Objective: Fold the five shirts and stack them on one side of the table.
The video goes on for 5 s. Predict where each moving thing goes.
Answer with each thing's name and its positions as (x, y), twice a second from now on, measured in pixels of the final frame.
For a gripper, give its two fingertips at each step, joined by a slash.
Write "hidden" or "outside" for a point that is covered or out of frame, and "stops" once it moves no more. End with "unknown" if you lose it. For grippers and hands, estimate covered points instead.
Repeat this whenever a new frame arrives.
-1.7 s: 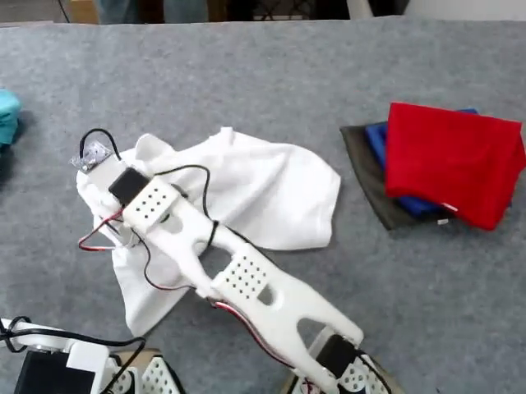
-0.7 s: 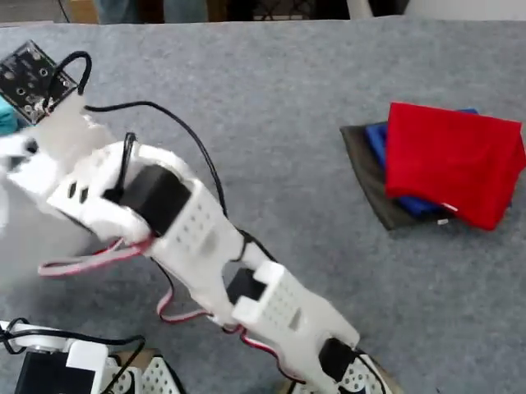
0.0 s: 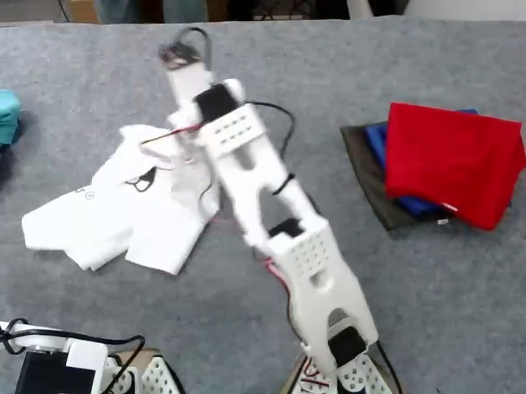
white printed T-shirt: (130, 205) (177, 201) (224, 196) (226, 197) (226, 199) (192, 204) (170, 211) (155, 222) (114, 244) (96, 250) (94, 252)
left gripper: outside outside (72, 182)/(37, 179) (127, 174)/(95, 173) (114, 189)/(108, 186) (63, 199)/(57, 197) (33, 228)/(27, 227) (19, 263)/(13, 264) outside outside outside
right gripper: (191, 161)/(197, 158) (255, 177)/(262, 175) (320, 194)/(326, 191) (322, 168)/(349, 163) (244, 164)/(270, 154) (266, 154)/(280, 149) (284, 159)/(292, 157) (295, 174)/(307, 171) (283, 173)/(306, 169) (230, 171)/(255, 164) (228, 175)/(252, 168)

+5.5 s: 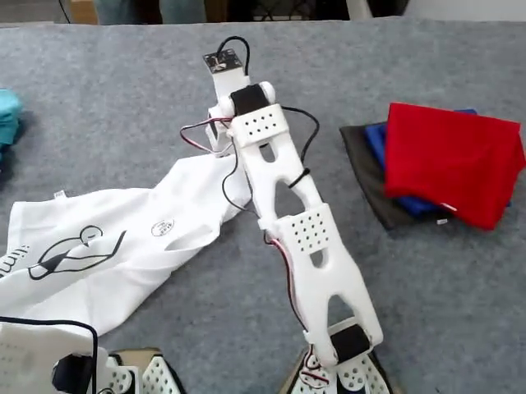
white printed T-shirt: (94, 252) (94, 252) (94, 252) (94, 252) (94, 252) (94, 252) (100, 249) (112, 245) stops
left gripper: outside outside outside outside outside outside outside outside (39, 193)/(4, 201) (46, 183)/(13, 196) (68, 192)/(38, 205)
right gripper: (225, 161)/(249, 156) (221, 163)/(245, 157) (217, 165)/(241, 158) (213, 167)/(238, 159) (215, 167)/(232, 161) (217, 164)/(228, 161) (227, 156)/(233, 154) (245, 158)/(252, 155) stops

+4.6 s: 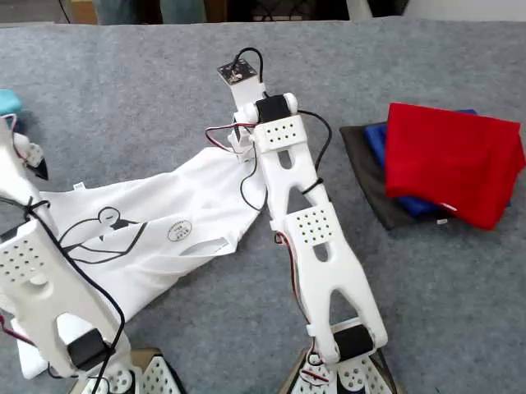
white printed T-shirt: (112, 245) (112, 245) (111, 243) (111, 234) (120, 232) (129, 229) (133, 229) stops
left gripper: (48, 181)/(15, 195) (68, 192)/(39, 205) (64, 183)/(44, 194) (55, 153)/(48, 156) (61, 168)/(53, 171) (67, 184)/(58, 186) (63, 205)/(54, 207) (49, 217)/(38, 218) (53, 178)/(33, 182) (99, 149)/(59, 166) (87, 158)/(54, 174)
right gripper: (247, 158)/(254, 156) (247, 158)/(254, 156) (247, 158)/(254, 156) (249, 158)/(256, 155) (259, 153)/(266, 151) (269, 149)/(276, 147) (275, 147)/(282, 145) stops

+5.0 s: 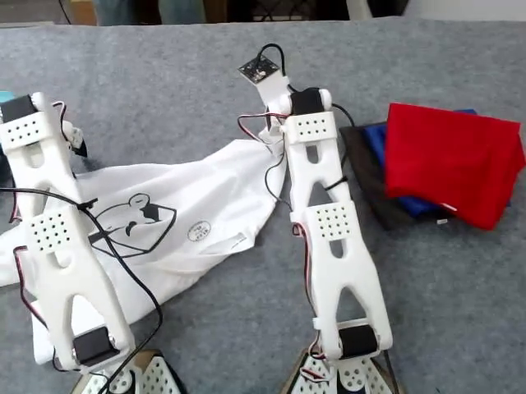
white printed T-shirt: (132, 232) (132, 232) (132, 232) (134, 217) (137, 191) (140, 166) (153, 167) (165, 198) (166, 206) (162, 199) (158, 193)
left gripper: (87, 158)/(54, 174) (76, 140)/(44, 158) (87, 163)/(54, 179) (70, 146)/(44, 159) (39, 112)/(23, 121) (8, 78)/(2, 83) outside outside outside outside outside
right gripper: (275, 149)/(281, 146) (275, 149)/(281, 146) (275, 149)/(281, 146) (277, 124)/(284, 121) (281, 82)/(289, 79) (285, 41)/(293, 37) (302, 0)/(315, 0) (318, 0)/(333, 0) (300, 3)/(315, 0) (272, 8)/(286, 1) (243, 14)/(257, 2)

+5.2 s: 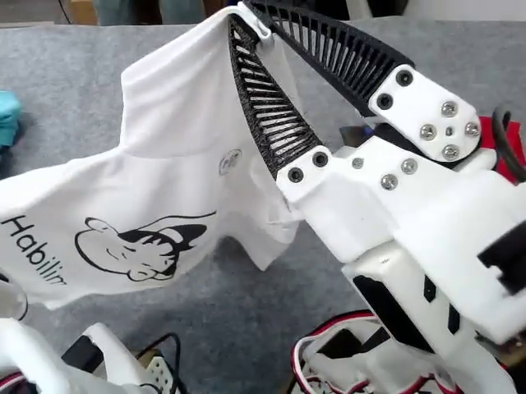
white printed T-shirt: (156, 190) (151, 179) (146, 168) (146, 158) (152, 154) (162, 177) (167, 198) (164, 205) stops
left gripper: outside outside outside (4, 107)/(1, 111) (14, 97)/(8, 101) (45, 160)/(38, 163) (65, 214)/(58, 217) (63, 240)/(56, 242) (58, 256)/(52, 258) (63, 268)/(49, 270) (45, 267)/(26, 269)
right gripper: (232, 16)/(246, 2) (224, 9)/(236, 2) (216, 3)/(226, 1) (208, 0)/(216, 0) (202, 2)/(210, 0) (220, 60)/(227, 56) (238, 121)/(245, 117) (255, 175)/(261, 172) (267, 227)/(274, 223) (268, 244)/(276, 240) (259, 242)/(273, 235)

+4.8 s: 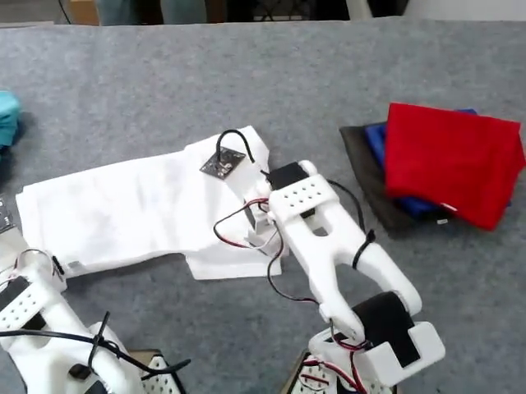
left gripper: (63, 274)/(39, 275) (19, 256)/(6, 261) (30, 232)/(13, 237) (56, 207)/(29, 211) (51, 204)/(26, 209) (49, 198)/(24, 204) (52, 181)/(25, 190) (39, 184)/(13, 195) (25, 193)/(2, 204) (65, 173)/(36, 184) (59, 191)/(45, 195)
right gripper: (268, 246)/(279, 241) (246, 235)/(264, 226) (235, 235)/(254, 231) (228, 239)/(246, 242) (228, 190)/(250, 183) (231, 147)/(256, 134) (245, 135)/(270, 126) (259, 141)/(283, 133) (245, 130)/(270, 122) (229, 154)/(252, 146) (247, 157)/(256, 154)

